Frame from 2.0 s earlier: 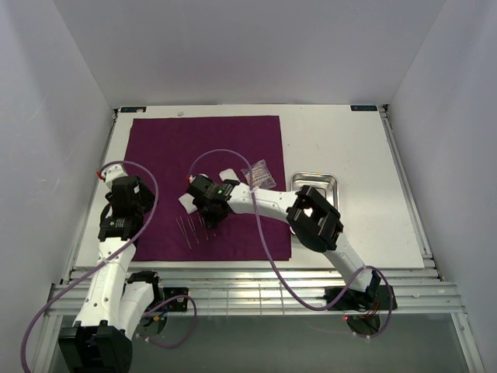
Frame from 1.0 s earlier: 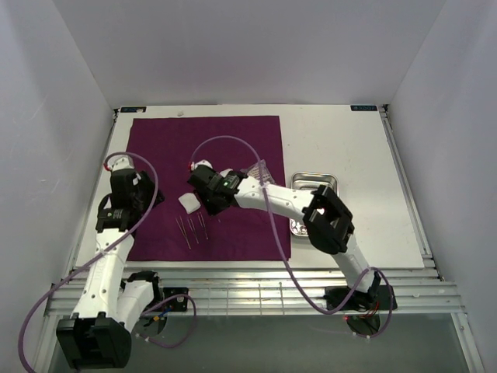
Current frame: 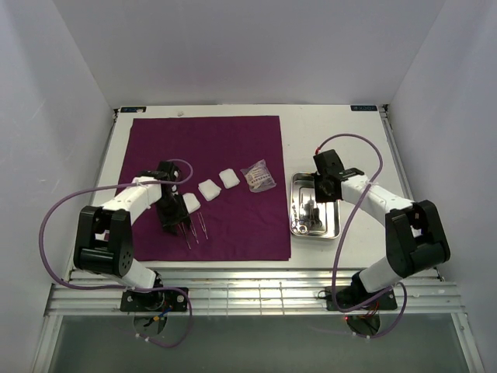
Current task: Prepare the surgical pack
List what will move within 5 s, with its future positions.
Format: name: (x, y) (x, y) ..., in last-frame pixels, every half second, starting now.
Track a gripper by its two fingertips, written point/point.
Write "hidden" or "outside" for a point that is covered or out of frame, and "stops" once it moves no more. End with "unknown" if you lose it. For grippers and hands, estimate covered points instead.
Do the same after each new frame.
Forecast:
slim steel instrument: (325, 197) (326, 208) (326, 213) stops
long steel tweezers: (184, 232) (184, 232) (184, 232) (184, 232) (184, 230) (188, 212) (214, 171) (226, 163) (233, 164) (276, 168) (324, 208)
robot's left gripper: (176, 235)/(189, 230) (175, 241)/(188, 236) (177, 238)/(189, 233) (179, 236)/(189, 232) (183, 232)/(185, 232) (184, 211)/(185, 211) (219, 164)/(219, 164) (227, 161)/(227, 161) (226, 161)/(228, 162) (198, 174)/(219, 170) (185, 192)/(208, 188)
robot's right gripper: (322, 199)/(322, 199) (324, 208)/(325, 208) (327, 214)/(328, 214) (324, 215)/(331, 215) (325, 214)/(333, 214) (314, 193)/(327, 192) (251, 177)/(262, 170) (225, 175)/(230, 167) (224, 173)/(224, 173) (277, 177)/(278, 177) (328, 212)/(328, 212)

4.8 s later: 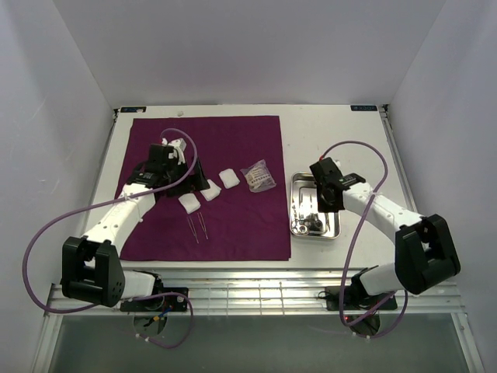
short steel tweezers: (193, 230) (193, 230) (193, 230) (193, 230) (193, 230) (193, 230) (191, 231) (191, 227) (213, 176) (230, 161) (231, 162)
robot's left gripper: (187, 191)/(209, 186) (184, 193)/(207, 188) (184, 193)/(207, 189) (179, 197)/(197, 193) (180, 225)/(195, 221) (185, 226)/(199, 223) (189, 229)/(192, 228) (190, 226)/(192, 226) (212, 174)/(213, 174) (230, 154)/(230, 155) (231, 157)/(231, 157)
robot's right gripper: (326, 209)/(327, 209) (328, 217)/(329, 217) (324, 220)/(324, 220) (322, 220)/(326, 220) (321, 210)/(325, 210) (322, 209)/(326, 208) (323, 208)/(327, 208) (324, 207)/(327, 206) (279, 175)/(295, 169) (237, 167)/(243, 160) (230, 169)/(231, 166)

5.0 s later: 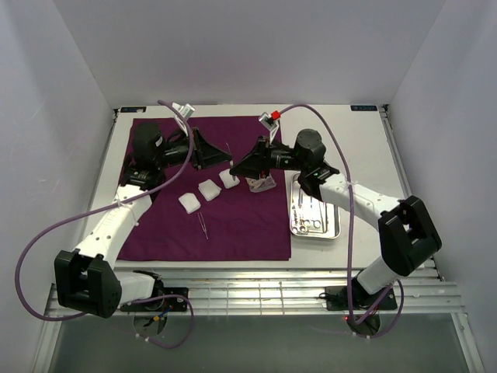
short steel tweezers: (231, 162) (265, 170) (295, 180) (307, 194) (319, 209) (327, 217) stops
short steel tweezers: (203, 225) (203, 225) (203, 225) (203, 225) (203, 225) (202, 226) (202, 226) (206, 221) (229, 188) (239, 168) (261, 171)
robot's left gripper: (231, 157)/(231, 157) (227, 159)/(236, 161) (206, 168)/(225, 167) (202, 172)/(222, 170) (191, 191)/(209, 189) (191, 217)/(208, 215) (198, 227)/(205, 226) (206, 223)/(207, 223) (230, 185)/(230, 186) (239, 167)/(240, 167) (241, 167)/(241, 168)
robot's right gripper: (230, 169)/(231, 167) (233, 167)/(233, 167) (311, 195)/(311, 195) (326, 218)/(327, 218) (325, 219)/(327, 219) (324, 219)/(330, 219) (325, 213)/(330, 213) (326, 213)/(331, 213) (281, 182)/(294, 177) (237, 177)/(242, 170) (236, 175)/(236, 175)

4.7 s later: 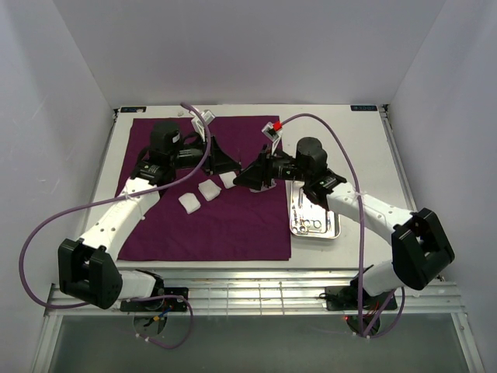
short steel tweezers: (240, 166) (271, 173) (302, 180) (320, 214) (321, 217) stops
white gauze pad: (189, 203) (189, 203) (189, 203) (189, 203) (189, 203) (189, 203) (189, 203) (189, 203) (189, 203) (193, 195) (197, 185)
robot's left gripper: (240, 166)/(241, 166) (238, 167)/(244, 170) (218, 173)/(237, 174) (206, 190)/(228, 190) (199, 192)/(222, 192) (195, 193)/(218, 192) (170, 195)/(187, 190) (174, 208)/(189, 202) (180, 203)/(192, 198) (188, 201)/(188, 201) (193, 182)/(193, 182)
robot's right gripper: (234, 178)/(237, 173) (237, 175)/(237, 175) (297, 184)/(298, 184) (320, 218)/(321, 218) (322, 223)/(323, 223) (321, 220)/(327, 221) (317, 196)/(325, 196) stops

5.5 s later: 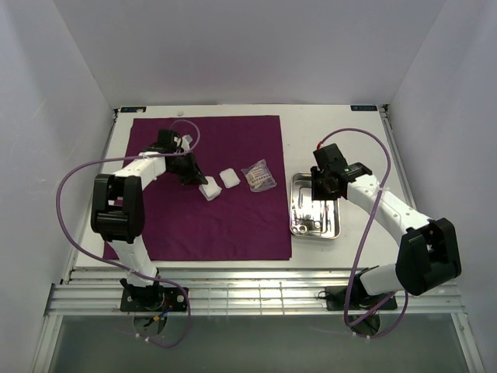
white gauze pad: (209, 187) (209, 190) (210, 190) (210, 190) (215, 182) (232, 163) (234, 177) (233, 176) (231, 177) stops
white gauze pad: (210, 190) (210, 190) (210, 190) (210, 190) (216, 183) (233, 164) (234, 178) (233, 177) (231, 177) stops
robot's left gripper: (207, 183)/(207, 183) (200, 188)/(208, 184) (199, 190)/(210, 186) (205, 188)/(207, 187) (212, 177)/(212, 177) (232, 161)/(232, 161) (232, 173)/(232, 173) (231, 171)/(231, 171) (229, 171)/(229, 171) (222, 175)/(231, 172) (216, 174)/(228, 173)

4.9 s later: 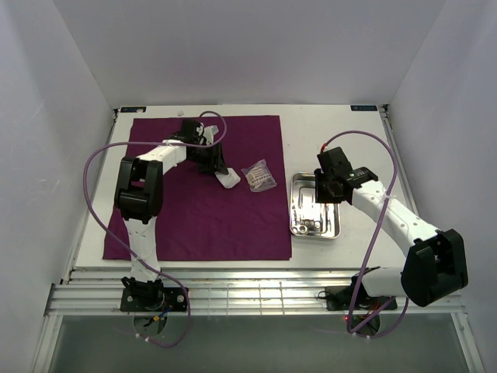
white gauze pad: (228, 178) (229, 178) (230, 176) (231, 173) (231, 171) (231, 173) (231, 176) (231, 179) (230, 180) (233, 177) (259, 174)
white gauze pad: (228, 178) (230, 178) (230, 176) (231, 174) (232, 172) (232, 173) (231, 177) (231, 179) (231, 181) (233, 178) (259, 174)
white gauze pad: (229, 178) (229, 178) (230, 177) (232, 174) (233, 173) (232, 174) (231, 178) (231, 180) (231, 182) (234, 179) (259, 175)
robot's left gripper: (216, 174)/(228, 173) (219, 173)/(230, 172) (223, 176)/(230, 175) (228, 177)/(230, 177) (230, 166)/(232, 167) (231, 168)/(232, 170) (230, 173)/(232, 174) (231, 175)/(232, 176) (230, 176)/(231, 177) (223, 166)/(234, 174) (228, 142)/(238, 146)
robot's right gripper: (318, 199)/(325, 198) (317, 199)/(325, 199) (317, 200)/(325, 199) (315, 198)/(323, 198) (255, 166)/(273, 159) (233, 172)/(245, 162) (229, 171)/(241, 162) (227, 178)/(238, 168) (231, 179)/(232, 178) (233, 176)/(235, 175) (259, 170)/(261, 169)

